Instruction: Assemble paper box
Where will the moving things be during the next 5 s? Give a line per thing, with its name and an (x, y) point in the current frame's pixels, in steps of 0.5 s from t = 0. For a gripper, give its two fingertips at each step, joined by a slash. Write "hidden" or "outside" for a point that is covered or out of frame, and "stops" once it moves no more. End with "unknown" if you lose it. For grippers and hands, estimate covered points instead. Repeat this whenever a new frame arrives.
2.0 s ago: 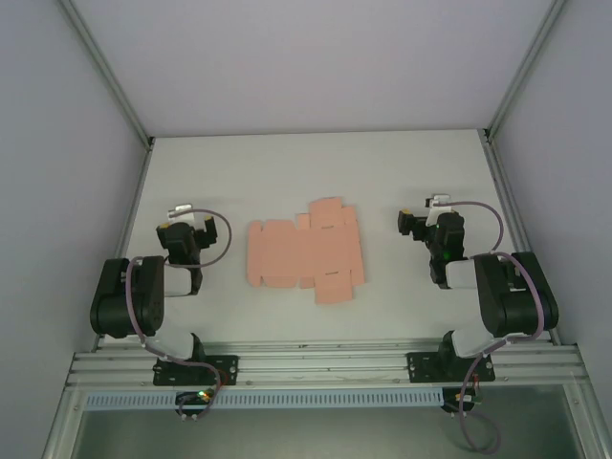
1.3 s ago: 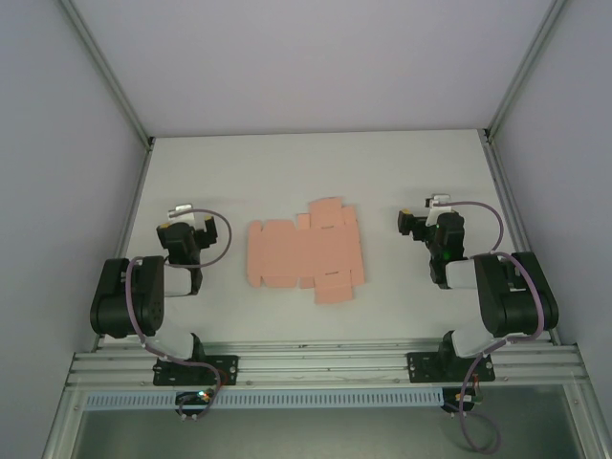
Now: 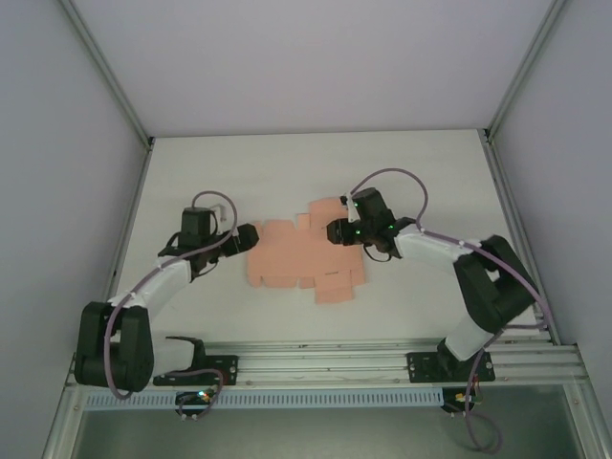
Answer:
pink cardboard box blank: (308, 251) (308, 251) (310, 249) (301, 211) (297, 191) (297, 215) (297, 240) (297, 264) stops
robot's left gripper: (227, 238)/(254, 230) (248, 251)/(268, 243) (271, 235)/(271, 235) (261, 205)/(261, 205) (252, 194)/(252, 194) (251, 201)/(253, 200) (210, 229)/(238, 216) (270, 200)/(289, 191) (280, 198)/(296, 195) (292, 208)/(305, 207) (301, 207)/(306, 206)
robot's right gripper: (329, 228)/(339, 226) (328, 241)/(338, 240) (328, 239)/(338, 238) (348, 205)/(373, 202) (355, 208)/(367, 206) (356, 201)/(356, 201) (341, 217)/(341, 217) (328, 228)/(328, 228) (326, 226)/(326, 226) stops

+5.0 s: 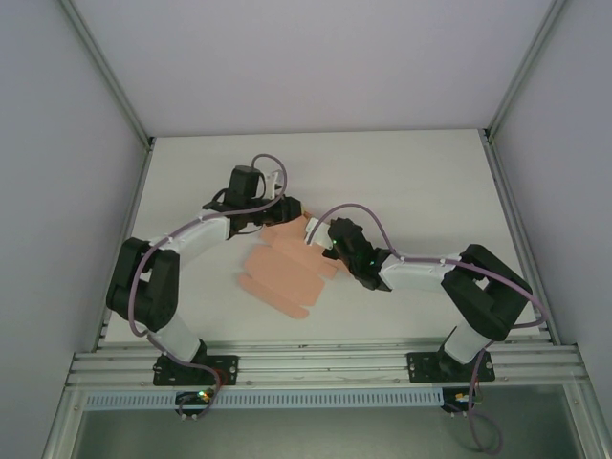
pink cardboard box blank: (295, 260) (297, 257) (297, 254) (298, 253) (299, 254) (300, 255) (306, 250) (312, 245) (315, 244) (316, 250) (316, 253)
robot's left gripper: (301, 207)/(306, 206) (269, 215)/(294, 212) (222, 243)/(252, 234) (256, 234)/(280, 230) (277, 235)/(282, 234) (279, 233)/(280, 233) (242, 220)/(270, 218) (215, 206)/(243, 196) (256, 217)/(271, 215) (269, 234)/(283, 237) (273, 233)/(290, 240)
robot's right gripper: (327, 222)/(327, 222) (330, 222)/(330, 222) (332, 218)/(332, 218) (330, 222)/(330, 222) (329, 222)/(329, 222) (330, 222)/(330, 222) (333, 216)/(333, 216) (325, 211)/(325, 211) (326, 210)/(326, 210) (327, 219)/(327, 219) (326, 226)/(326, 226)

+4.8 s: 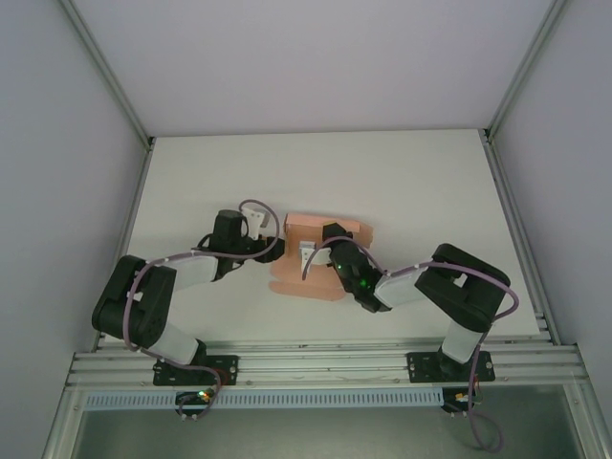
pink cardboard box blank: (317, 252) (316, 254) (314, 254) (309, 254) (310, 257) (313, 258) (312, 258) (310, 256) (307, 252) (304, 248) (302, 246)
robot's left gripper: (270, 235)/(285, 239) (274, 228)/(291, 235) (284, 227)/(294, 231) (292, 222)/(293, 222) (296, 224)/(297, 224) (302, 225)/(303, 226) (303, 226)/(304, 226) (301, 225)/(303, 226) (298, 223)/(303, 225) (298, 221)/(299, 222) (278, 208)/(280, 209)
robot's right gripper: (326, 223)/(326, 223) (326, 226)/(326, 226) (326, 227)/(326, 227) (326, 236)/(329, 226) (340, 219)/(362, 200) (314, 214)/(332, 204) (308, 216)/(324, 206) (307, 219)/(322, 207) (305, 222)/(320, 209) (310, 221)/(332, 206) (338, 215)/(370, 200)

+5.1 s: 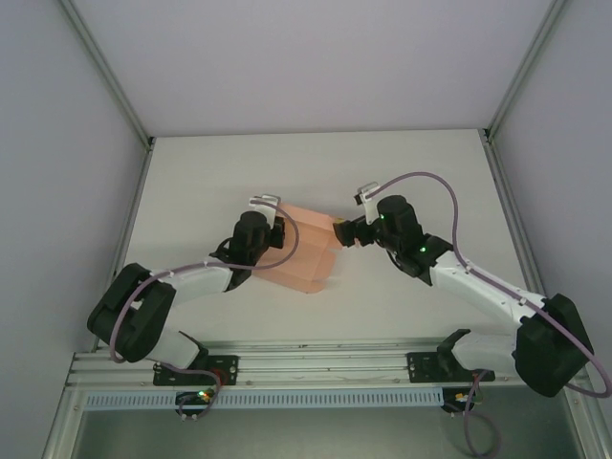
robot's right gripper: (338, 218)/(369, 203) (326, 219)/(355, 204) (335, 215)/(367, 204) (360, 242)/(393, 234) (344, 227)/(376, 219) (326, 226)/(357, 216) (353, 233)/(385, 222) (364, 219)/(396, 215) (329, 234)/(349, 223) (340, 232)/(366, 221) (338, 244)/(356, 229)

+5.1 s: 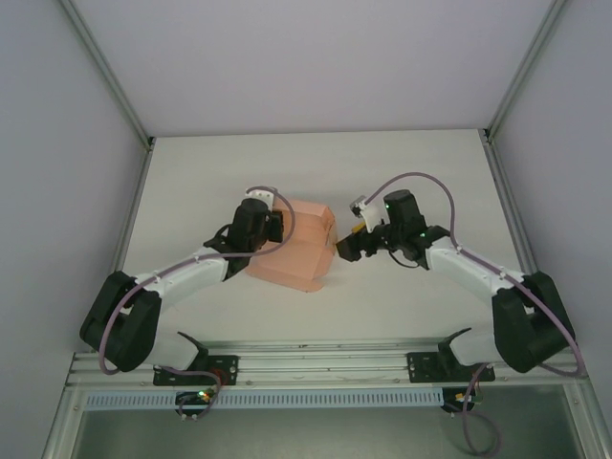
pink cardboard box blank: (292, 243) (293, 234) (297, 238) (297, 239) (297, 239) (301, 237) (306, 235) (311, 231) (316, 227) stops
robot's right gripper: (334, 243)/(350, 229) (317, 226)/(332, 217) (309, 216)/(325, 209) (311, 222)/(334, 211) (322, 233)/(350, 218) (335, 228)/(353, 216) (326, 217)/(334, 213) (336, 201)/(337, 201) (344, 198)/(346, 199) (337, 205)/(343, 205) (337, 201)/(349, 199)

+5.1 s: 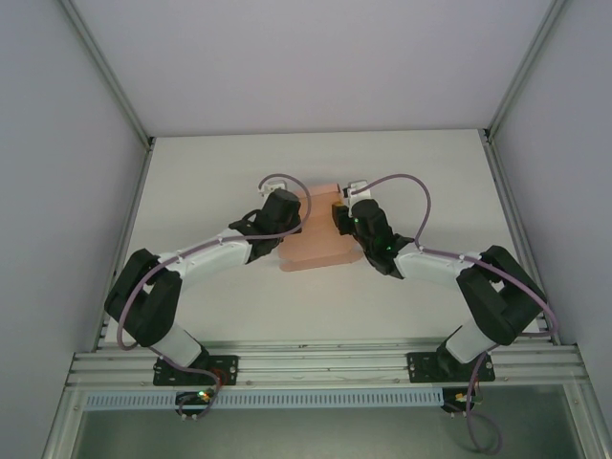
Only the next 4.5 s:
pink cardboard box blank: (317, 228) (320, 228) (316, 226) (306, 222) (308, 227) (310, 227) (317, 227) (330, 225) (335, 219) (341, 222)
robot's left gripper: (289, 208)/(290, 207) (289, 206)/(290, 206) (291, 204)/(291, 203) (281, 197)/(282, 197) (287, 201)/(288, 201) (285, 205)/(286, 205) (291, 203)/(292, 203) (300, 201)/(301, 201) (302, 198)/(303, 198) (308, 199)/(309, 199)
robot's right gripper: (338, 201)/(349, 198) (344, 199)/(345, 199) (345, 200)/(347, 200) (322, 211)/(354, 198) (329, 205)/(355, 193) (329, 207)/(346, 199) (344, 202)/(345, 202) (355, 196)/(356, 197) (358, 185)/(358, 185) (366, 191)/(367, 192)

